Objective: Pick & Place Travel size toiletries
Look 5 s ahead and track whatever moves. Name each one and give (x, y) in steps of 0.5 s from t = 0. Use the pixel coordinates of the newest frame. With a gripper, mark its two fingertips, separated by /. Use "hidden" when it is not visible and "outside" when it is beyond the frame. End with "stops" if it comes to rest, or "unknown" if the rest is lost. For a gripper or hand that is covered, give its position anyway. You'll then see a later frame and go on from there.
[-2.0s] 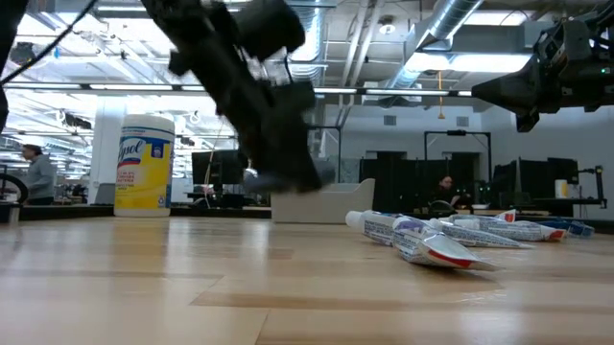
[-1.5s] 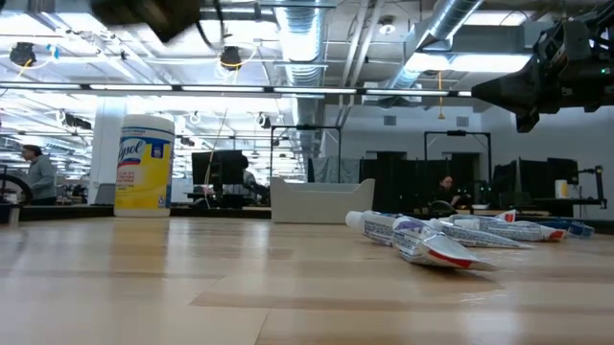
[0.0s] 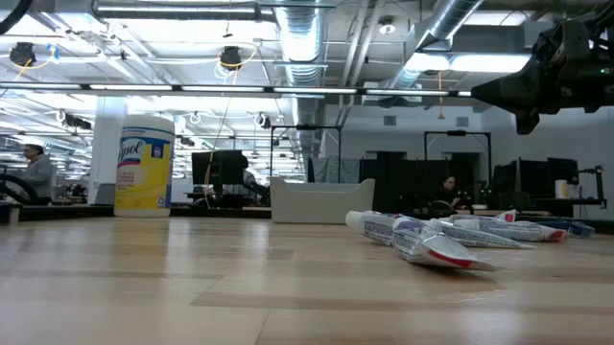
robot's left gripper: outside outside outside outside outside outside outside outside outside (136, 20)/(135, 19) (145, 37)/(145, 37)
robot's right gripper: (471, 95)/(471, 95) (471, 95)/(471, 95) (471, 95)/(471, 95) (471, 95)/(471, 95) (472, 87)/(472, 87) (472, 85)/(472, 85) (472, 85)/(472, 85) (472, 82)/(472, 82) (473, 71)/(473, 71) (474, 62)/(474, 62) (443, 91)/(443, 91)

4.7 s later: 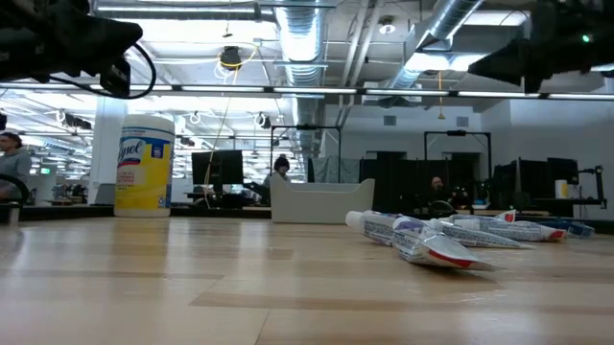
blue disposable razor: (401, 218) (401, 218) (401, 218) (401, 218) (401, 218) (401, 218) (402, 218) (403, 218) (400, 190) (346, 204) (307, 219)
robot's left gripper: (141, 30)/(141, 30) (148, 44)/(147, 43) (151, 37)/(150, 37) (159, 42)/(159, 42) (159, 39)/(158, 38) (158, 37)/(158, 37) (158, 47)/(158, 47) (155, 76)/(154, 76) (153, 64)/(153, 63) stops
robot's right gripper: (467, 69)/(467, 69) (429, 115)/(430, 115) (418, 176)/(421, 175) (424, 218)/(427, 214) (417, 230)/(420, 227) (412, 231)/(412, 231) (409, 227)/(409, 227) (412, 223)/(412, 223) (405, 191)/(405, 191) (344, 118)/(344, 118) (316, 124)/(316, 124)

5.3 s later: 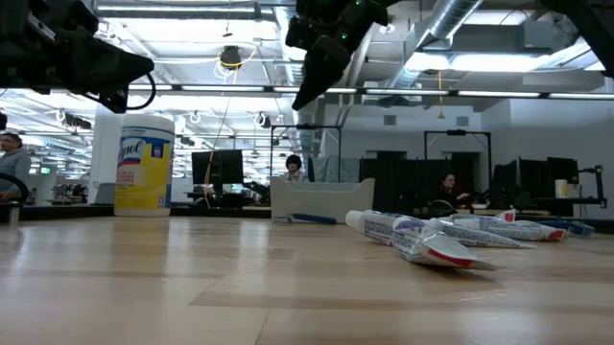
blue disposable razor: (307, 219) (307, 219) (307, 219) (307, 219) (307, 219) (311, 219) (301, 207) (277, 140) (305, 138) (323, 172) (319, 189)
robot's right gripper: (294, 108)/(294, 108) (280, 151)/(278, 151) (288, 180)/(277, 175) (289, 197)/(279, 193) (300, 222)/(291, 216) (302, 222)/(299, 220) (292, 214)/(291, 213) (252, 122)/(252, 123) (296, 132)/(296, 133) (307, 166)/(307, 166) (310, 189)/(311, 189)

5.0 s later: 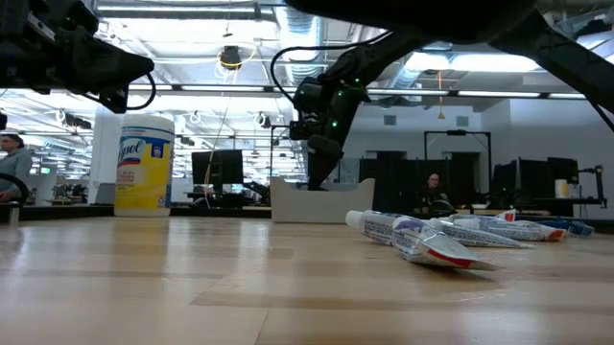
robot's right gripper: (310, 189)/(311, 189) (310, 189)/(311, 189) (308, 188)/(309, 188) (309, 193)/(310, 193) (313, 192)/(314, 192) (360, 120)/(365, 128) (459, 110)/(469, 115) (524, 189)/(546, 190) (527, 221)/(545, 214) (537, 240)/(552, 233) (533, 236)/(542, 234)

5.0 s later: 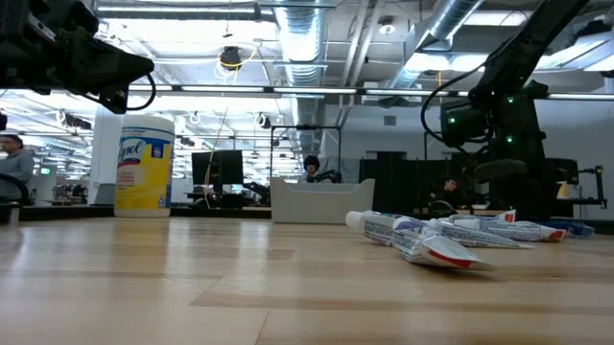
blue disposable razor: (536, 226) (532, 225) (475, 185) (384, 140) (328, 157) (318, 187) hidden hidden hidden hidden hidden
robot's right gripper: (533, 236)/(542, 234) (533, 234)/(534, 233) (474, 184)/(475, 184) (379, 137)/(379, 137) (325, 159)/(326, 159) (321, 191)/(322, 191) (323, 192)/(324, 192) (320, 195)/(321, 195) (321, 195)/(323, 194) (361, 121)/(366, 125) (458, 108)/(461, 113)

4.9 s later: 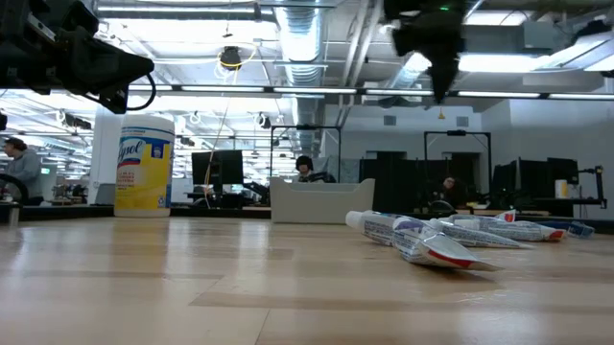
blue disposable razor: (555, 228) (555, 228) (555, 228) (555, 228) (565, 227) (456, 151) (337, 120) (326, 183) hidden hidden hidden
robot's right gripper: (437, 98)/(440, 104) (524, 185)/(526, 186) (535, 230)/(535, 228) (543, 241)/(542, 239) (558, 236)/(558, 235) (461, 160)/(462, 161) (333, 125)/(334, 125) (329, 187)/(329, 187) (331, 200)/(332, 200) (341, 156)/(346, 159) (424, 109)/(434, 116)

